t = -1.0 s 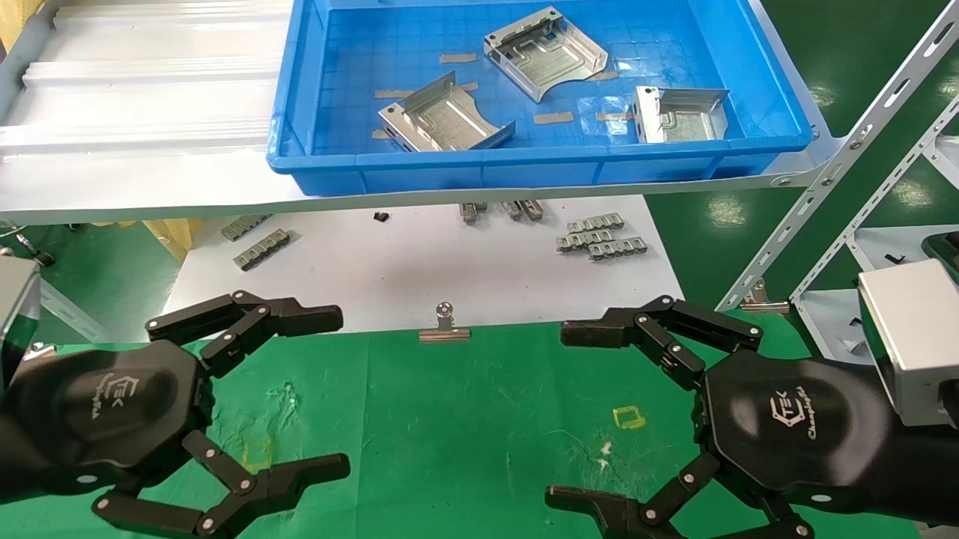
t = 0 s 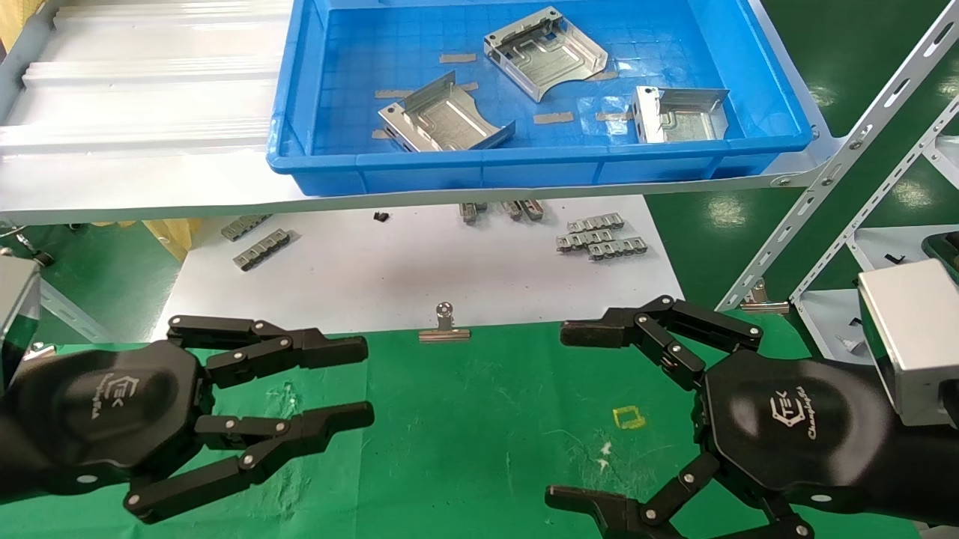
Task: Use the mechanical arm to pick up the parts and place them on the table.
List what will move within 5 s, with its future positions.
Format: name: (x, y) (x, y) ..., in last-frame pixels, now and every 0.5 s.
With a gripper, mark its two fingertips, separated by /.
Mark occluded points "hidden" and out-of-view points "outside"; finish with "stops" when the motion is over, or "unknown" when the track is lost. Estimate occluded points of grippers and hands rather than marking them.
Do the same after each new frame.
stamped silver metal bracket: (545, 52) (545, 52) (545, 52) (545, 53) (542, 55) (541, 55) (545, 39) (545, 16) (611, 224) (661, 417) (641, 420)
robot's left gripper: (367, 418)/(367, 350) (373, 391)/(373, 372) (373, 385)/(373, 378) (373, 385)/(373, 378) (373, 385)/(373, 378) (373, 385)/(373, 378) (373, 385)/(373, 378) (373, 385)/(373, 378) (373, 385)/(373, 378) (373, 388)/(373, 375) (370, 410)/(369, 356)
robot's right gripper: (561, 474)/(569, 347) (526, 121)/(573, 70) (509, 71)/(559, 34) (502, 90)/(549, 60) (503, 87)/(538, 69) (500, 87)/(513, 81) (506, 67)/(510, 65) (515, 70)/(518, 68) (591, 326)/(592, 321) (654, 486)/(653, 481) (643, 485)/(642, 482)

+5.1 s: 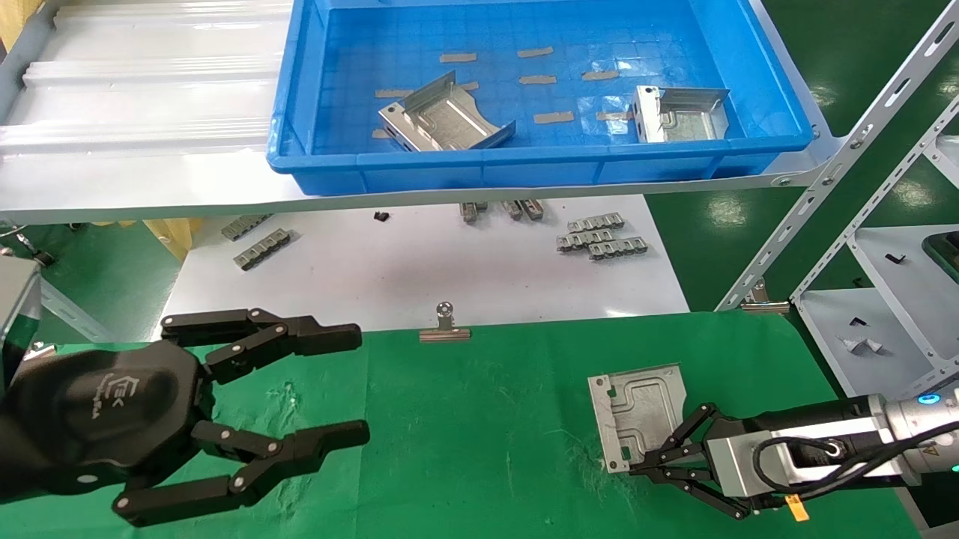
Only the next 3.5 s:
stamped silver metal bracket: (638, 419) (645, 406) (632, 391) (626, 428) stops
robot's left gripper: (368, 415)/(368, 352) (355, 445)/(355, 331) (345, 459)/(348, 322) stops
robot's right gripper: (642, 483)/(641, 479) (642, 461)/(641, 458) (634, 449)/(632, 441) (631, 437)/(628, 405) (620, 403)/(626, 343) (617, 410)/(625, 338) (592, 417)/(601, 338) (576, 429)/(584, 340)

